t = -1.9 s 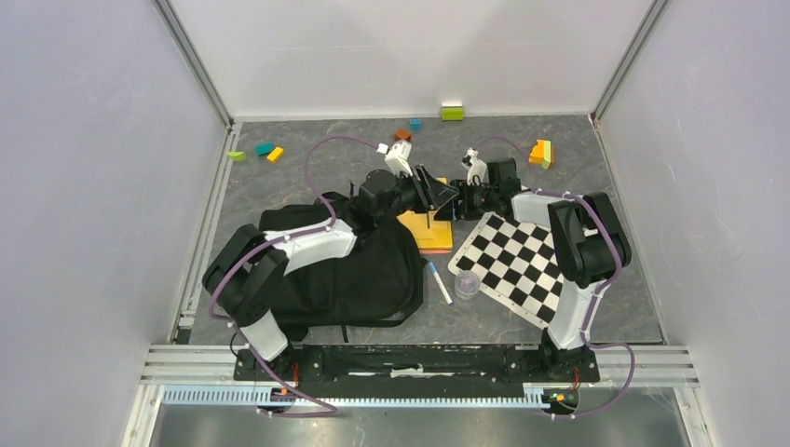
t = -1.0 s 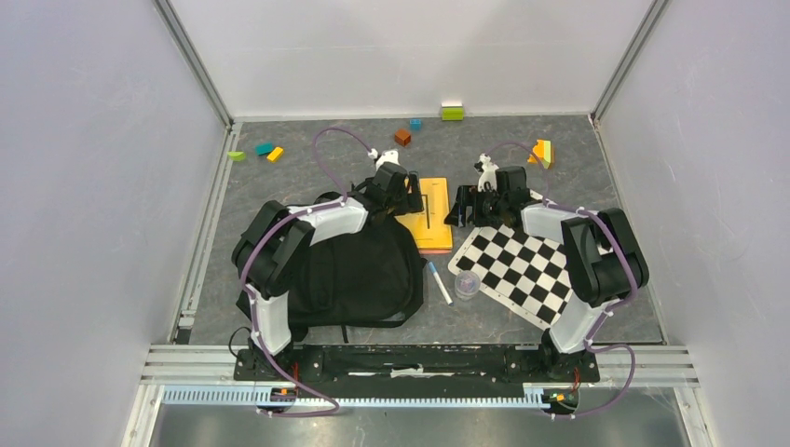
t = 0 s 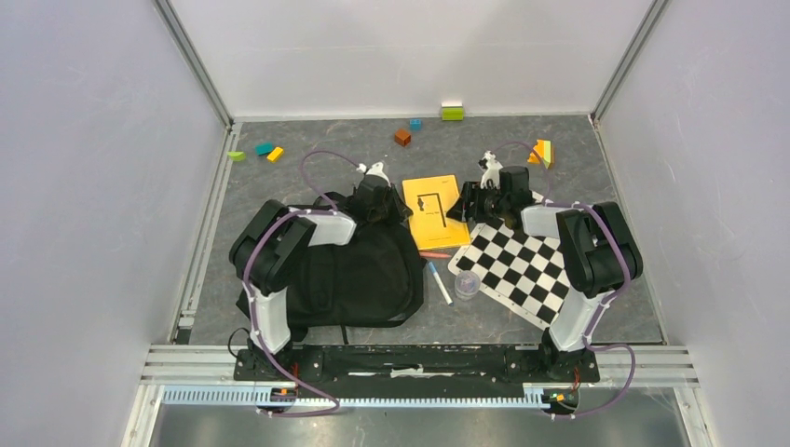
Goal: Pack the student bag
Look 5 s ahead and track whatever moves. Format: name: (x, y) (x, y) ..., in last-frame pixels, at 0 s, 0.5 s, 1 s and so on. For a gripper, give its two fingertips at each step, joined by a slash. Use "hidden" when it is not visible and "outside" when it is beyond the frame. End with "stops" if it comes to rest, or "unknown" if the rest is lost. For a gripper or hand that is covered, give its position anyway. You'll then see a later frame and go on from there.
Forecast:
yellow book: (436, 212) (433, 211) (415, 218) (415, 219) (414, 216) (412, 208) (411, 198) (429, 195) (448, 195) (465, 195) (434, 221)
checkerboard mat: (523, 259) (516, 261) (503, 258) stops
small clear round container: (467, 284) (462, 289) (442, 294) stops
orange pen: (436, 254) (433, 254) (420, 252) (420, 252) (420, 252) (420, 252) (420, 252) (420, 252) (420, 252) (420, 252) hidden
robot's left gripper: (412, 213)/(413, 212) (412, 202)/(412, 202) (442, 194)/(442, 194) (427, 202)/(432, 201) (389, 212)/(402, 208) (392, 216)/(403, 214) (385, 210)/(409, 217) (384, 271)/(412, 285) (387, 275)/(412, 289) (386, 271)/(387, 272) (357, 248)/(357, 248)
robot's right gripper: (446, 215)/(461, 214) (449, 221)/(456, 222) (436, 230)/(444, 231) (434, 231)/(444, 231) (430, 229)/(441, 231) (426, 225)/(428, 227) (430, 212)/(430, 212) (466, 193)/(466, 193) (477, 211)/(478, 211) (478, 214)/(479, 214) (445, 235)/(446, 235)

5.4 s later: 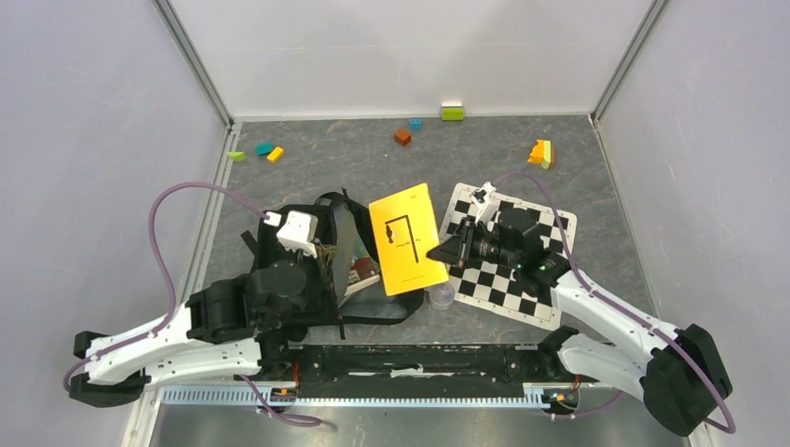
yellow book: (409, 240) (390, 262) (375, 264) (357, 263) (337, 261) (320, 259) (319, 261) (320, 263) hidden hidden hidden
black backpack: (334, 263) (334, 263) (334, 263) (327, 264) (319, 264) stops
robot's left gripper: (337, 246)/(337, 246) (331, 245)/(331, 245) (327, 244)/(327, 244) (346, 247)/(346, 247) (343, 249)/(343, 249) (346, 251)/(346, 251) (339, 251)/(339, 251) (328, 251)/(328, 251) (333, 252)/(333, 252) (369, 270)/(369, 270) (343, 261)/(343, 261)
robot's right gripper: (429, 254)/(430, 254) (412, 275)/(413, 275) (398, 279)/(398, 279) (345, 269)/(346, 269) (353, 265)/(354, 265) (328, 262)/(329, 262) (335, 263)/(352, 259) (363, 277)/(387, 262) (374, 291)/(397, 273) (423, 249)/(423, 249) (391, 269)/(407, 260)

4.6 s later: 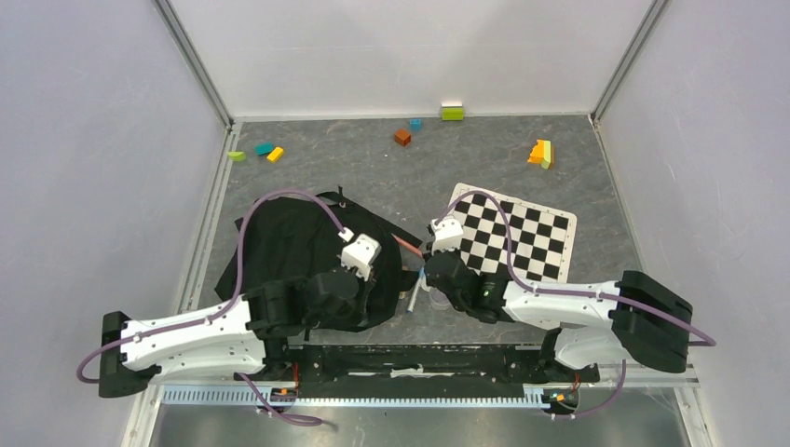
robot's left gripper: (374, 279)/(374, 279) (334, 261)/(334, 261) (332, 264)/(332, 264) (344, 268)/(344, 268) (368, 290)/(368, 290) (340, 241)/(376, 249) (304, 224)/(340, 224) (309, 207)/(343, 206) (311, 214)/(335, 216) (320, 215)/(325, 216) (319, 215)/(324, 216)
robot's right gripper: (426, 257)/(426, 257) (374, 272)/(392, 258) (355, 265)/(369, 253) (383, 250)/(383, 250) (408, 243)/(408, 243) (386, 215)/(411, 201) (344, 195)/(363, 181) (336, 201)/(343, 196) (345, 207)/(345, 207) (368, 215)/(368, 215) (392, 230)/(392, 230)

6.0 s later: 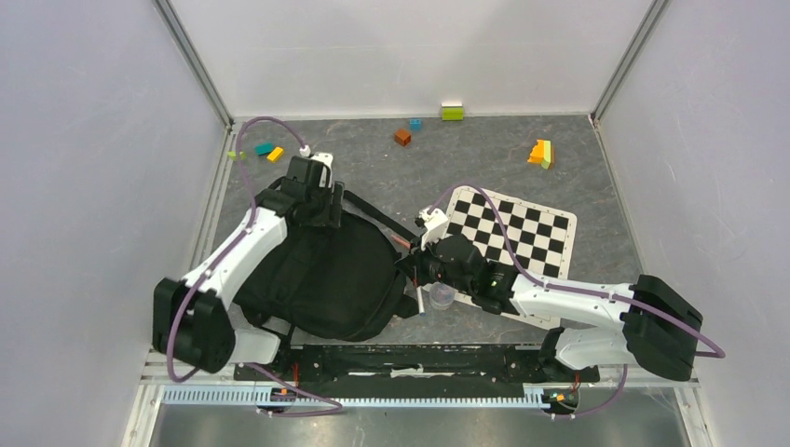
robot's left gripper: (312, 215)/(339, 218) (356, 230)/(388, 234) (379, 254)/(406, 253) (402, 253)/(402, 253) (412, 227)/(412, 227) (373, 250)/(403, 250) (375, 265)/(406, 268) (395, 267)/(395, 267) (397, 255)/(397, 255) (390, 224)/(390, 224) (356, 210)/(386, 215)
robot's right gripper: (396, 263)/(396, 263) (397, 263)/(397, 263) (397, 263)/(397, 263) (401, 263)/(401, 263) (400, 279)/(400, 279) (407, 273)/(407, 273) (399, 280)/(399, 280) (399, 281)/(399, 281) (391, 288)/(391, 288) (389, 289)/(389, 289) (385, 277)/(392, 271)

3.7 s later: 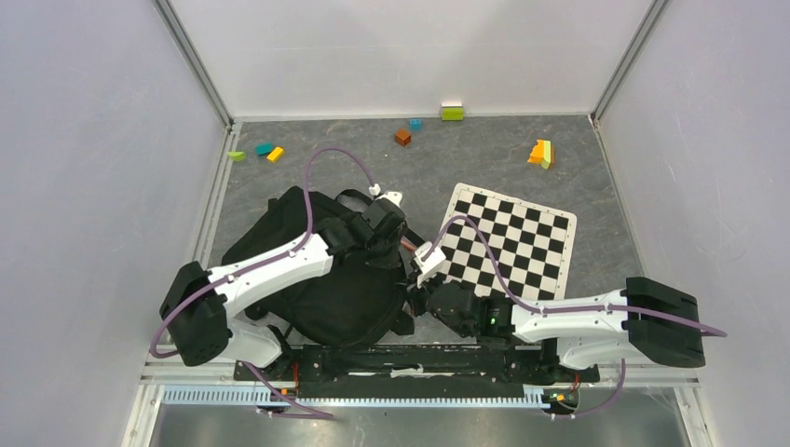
robot's left gripper: (396, 258)/(396, 258) (395, 251)/(395, 251) (377, 200)/(396, 202) (346, 241)/(375, 248) (362, 272)/(385, 281) (382, 275)/(408, 286) (390, 276)/(395, 278) (394, 280)/(394, 280) (393, 289)/(393, 289) (386, 291)/(386, 291) (379, 278)/(379, 278)
robot's right gripper: (396, 284)/(396, 284) (390, 285)/(390, 285) (384, 283)/(384, 283) (384, 279)/(406, 262) (409, 256)/(440, 244) (415, 262)/(445, 253) (418, 267)/(448, 258) (397, 271)/(425, 263) (388, 280)/(389, 279) (384, 259)/(384, 259) (386, 238)/(400, 234)

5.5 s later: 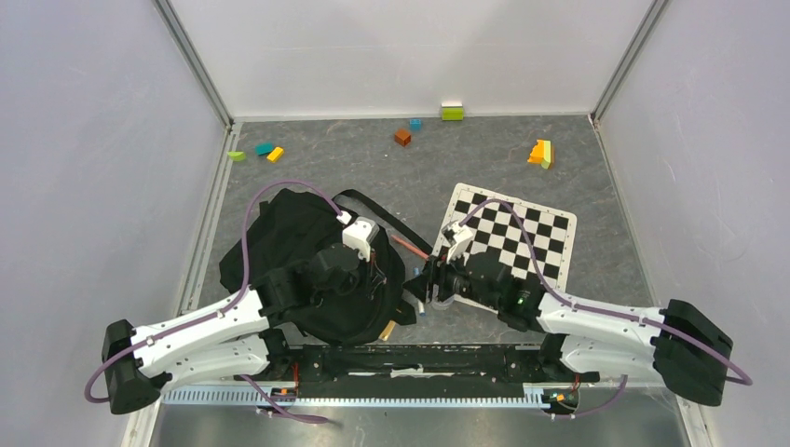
robot's left gripper: (383, 275)/(383, 275) (383, 275)/(383, 275) (383, 276)/(383, 276) (388, 281)/(388, 281) (393, 282)/(393, 282) (392, 283)/(392, 283) (392, 285)/(392, 285) (393, 287)/(393, 287) (396, 278)/(396, 278) (389, 280)/(389, 280) (386, 287)/(386, 287)
robot's right gripper: (404, 283)/(419, 275) (388, 303)/(400, 296) (383, 297)/(393, 292) (395, 291)/(395, 291) (405, 286)/(420, 278) (388, 264)/(404, 258) (388, 260)/(390, 259) (389, 263)/(389, 263) (395, 239)/(395, 239) (396, 225)/(396, 225) (400, 211)/(410, 208)

